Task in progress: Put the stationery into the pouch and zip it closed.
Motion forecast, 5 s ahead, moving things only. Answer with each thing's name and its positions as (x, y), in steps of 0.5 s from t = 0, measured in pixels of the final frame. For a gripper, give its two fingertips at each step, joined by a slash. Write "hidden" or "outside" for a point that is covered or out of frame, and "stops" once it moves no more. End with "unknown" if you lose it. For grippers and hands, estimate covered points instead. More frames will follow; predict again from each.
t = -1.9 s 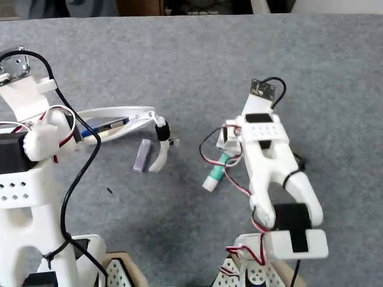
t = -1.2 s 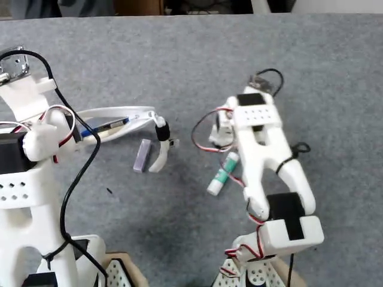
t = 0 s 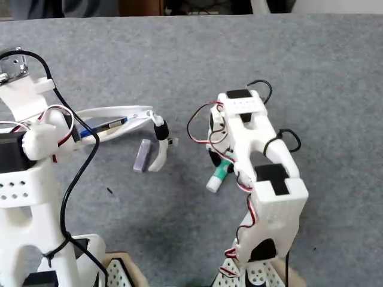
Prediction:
green and white glue stick: (222, 171) (220, 160) (221, 94) (161, 50) (115, 73) (110, 102) (106, 105) (108, 104) (110, 103) (106, 118) (100, 138)
right gripper: (217, 164)/(231, 170) (215, 153)/(229, 159) (218, 83)/(232, 89) (154, 44)/(173, 44) (106, 72)/(125, 67) (101, 101)/(120, 94) (97, 105)/(115, 96) (99, 104)/(119, 92) (101, 103)/(123, 89) (105, 106)/(131, 91) (111, 111)/(139, 93)

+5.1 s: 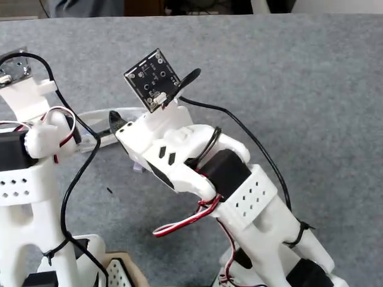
purple eraser: (142, 155) (142, 155) (142, 155) (142, 155) (142, 155) (142, 155) (142, 155) (142, 155) (142, 156) (142, 157) (140, 123)
translucent white zipper pouch: (109, 129) (93, 127) (76, 126) (48, 128) (39, 130) (35, 131) (35, 131) (35, 131) (35, 131) (35, 131) (47, 128)
left gripper: (75, 143)/(78, 138) (59, 145)/(62, 140) (42, 147)/(45, 142) (17, 154)/(20, 149) (10, 155)/(13, 150) (8, 155)/(11, 150) (8, 155)/(11, 150) (8, 155)/(11, 150) (8, 155)/(11, 150) (8, 155)/(11, 150) (18, 151)/(21, 146)
right gripper: (112, 112)/(141, 94) (141, 104)/(167, 91) (170, 97)/(193, 89) (164, 124)/(184, 120) (148, 133)/(168, 132) (133, 135)/(153, 138) (134, 140)/(154, 143) (135, 145)/(154, 149) (136, 146)/(150, 149) (137, 146)/(149, 149) (134, 110)/(147, 112)

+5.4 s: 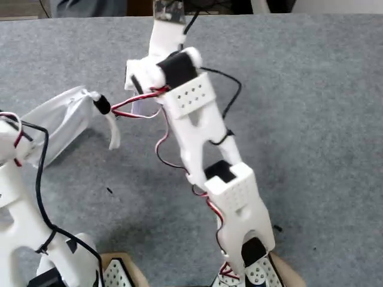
purple eraser: (139, 96) (135, 77) (109, 85) (120, 83) (124, 81) (119, 90) (125, 105) (124, 115) (112, 103) (119, 103) (120, 106)
translucent white zipper pouch: (56, 125) (78, 123) (93, 124) (110, 128) (116, 130) (113, 130) stops
left gripper: (26, 148)/(29, 142) (46, 145)/(49, 140) (60, 143)/(63, 138) (76, 144)/(79, 139) stops
right gripper: (132, 81)/(145, 81) (125, 54)/(141, 52) (96, 63)/(116, 54) (105, 62)/(125, 54) (109, 60)/(128, 55) (103, 68)/(123, 64) (107, 82)/(126, 78) (109, 93)/(127, 89) (101, 82)/(119, 78) (110, 82)/(127, 79) (110, 86)/(127, 82)

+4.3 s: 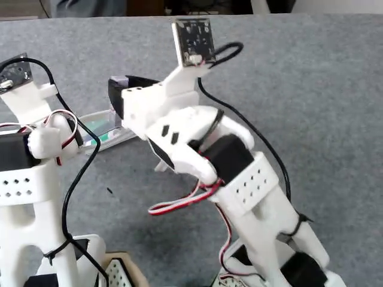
purple eraser: (118, 102) (120, 105) (119, 105) (120, 119) (128, 136) (126, 143) (115, 136) (90, 142) (93, 142) stops
translucent white zipper pouch: (113, 130) (112, 128) (111, 126) (114, 133) (115, 143) (111, 140) (109, 133) (109, 129) (113, 134) (117, 139) (118, 136)
right gripper: (109, 80)/(127, 77) (110, 85)/(127, 81) (107, 84)/(123, 80) (109, 101)/(124, 94) (121, 125)/(137, 117) (122, 151)/(139, 137) (126, 151)/(147, 129) (129, 149)/(157, 119) (144, 138)/(172, 114) (160, 127)/(186, 108) (159, 139)/(184, 120)

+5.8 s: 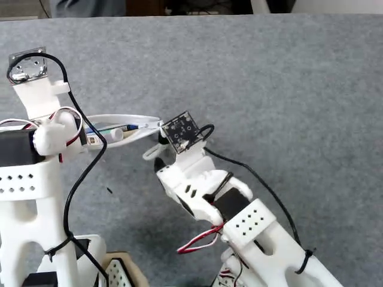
green and white glue stick: (105, 136) (105, 136) (105, 137) (105, 136) (105, 136) (106, 137) (107, 141) (112, 154) (111, 147) hidden (188, 177)
purple eraser: (96, 141) (96, 141) (96, 141) (96, 141) (96, 141) (96, 141) (98, 145) (101, 159) (96, 150) hidden hidden
translucent white zipper pouch: (119, 131) (119, 131) (119, 135) (119, 134) (119, 133) (118, 131) (119, 139) (126, 169) (130, 149) (174, 160) (198, 184)
blue pen: (112, 129) (112, 129) (112, 132) (112, 131) (112, 130) (113, 130) (115, 134) (120, 150) hidden hidden (193, 177)
left gripper: (82, 144)/(85, 139) (82, 144)/(85, 139) (82, 144)/(85, 139) (82, 144)/(85, 139) (82, 144)/(85, 139) (80, 144)/(85, 131) (77, 145)/(90, 120) (67, 151)/(107, 105) (66, 151)/(107, 103) (70, 158)/(115, 117) (75, 166)/(124, 130)
right gripper: (157, 158)/(180, 140) (155, 148)/(174, 137) (159, 156)/(175, 148) (160, 160)/(178, 151) (161, 161)/(179, 152) (161, 155)/(177, 147) (161, 148)/(175, 140) (166, 136)/(180, 124) (190, 102)/(200, 93) (230, 58)/(240, 52) (258, 29)/(267, 27)

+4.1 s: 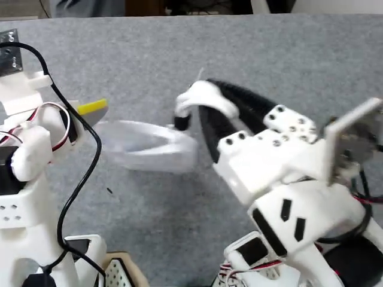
green and white glue stick: hidden hidden (185, 183) (175, 201) (174, 200) (174, 200) (173, 200) (171, 200) (169, 200) (167, 194) (166, 188)
purple eraser: hidden hidden hidden (166, 207) (165, 206) (165, 206) (165, 206) (164, 207) (162, 207) (161, 201) (159, 194)
translucent white zipper pouch: (147, 147) (181, 163) (193, 195) (180, 228) (180, 226) (180, 226) (179, 226) (179, 226) (179, 226) (180, 218) (182, 211)
blue pen: hidden hidden (191, 183) (186, 200) (185, 199) (185, 199) (185, 199) (184, 199) (183, 200) (181, 193) (179, 186)
left gripper: (66, 151)/(107, 103) (71, 160)/(118, 120) (75, 166)/(124, 130) (75, 166)/(124, 130) (78, 169)/(126, 138) (87, 173)/(133, 154) (102, 176)/(147, 168) (109, 174)/(153, 169) (117, 173)/(159, 169) stops
right gripper: (199, 90)/(209, 81) (238, 50)/(248, 45) (254, 32)/(263, 30) (233, 57)/(242, 55) (217, 101)/(229, 98) (215, 145)/(231, 141) (214, 170)/(231, 168) (217, 173)/(233, 172) (220, 176)/(235, 176) (218, 144)/(233, 144) (216, 111)/(232, 112)

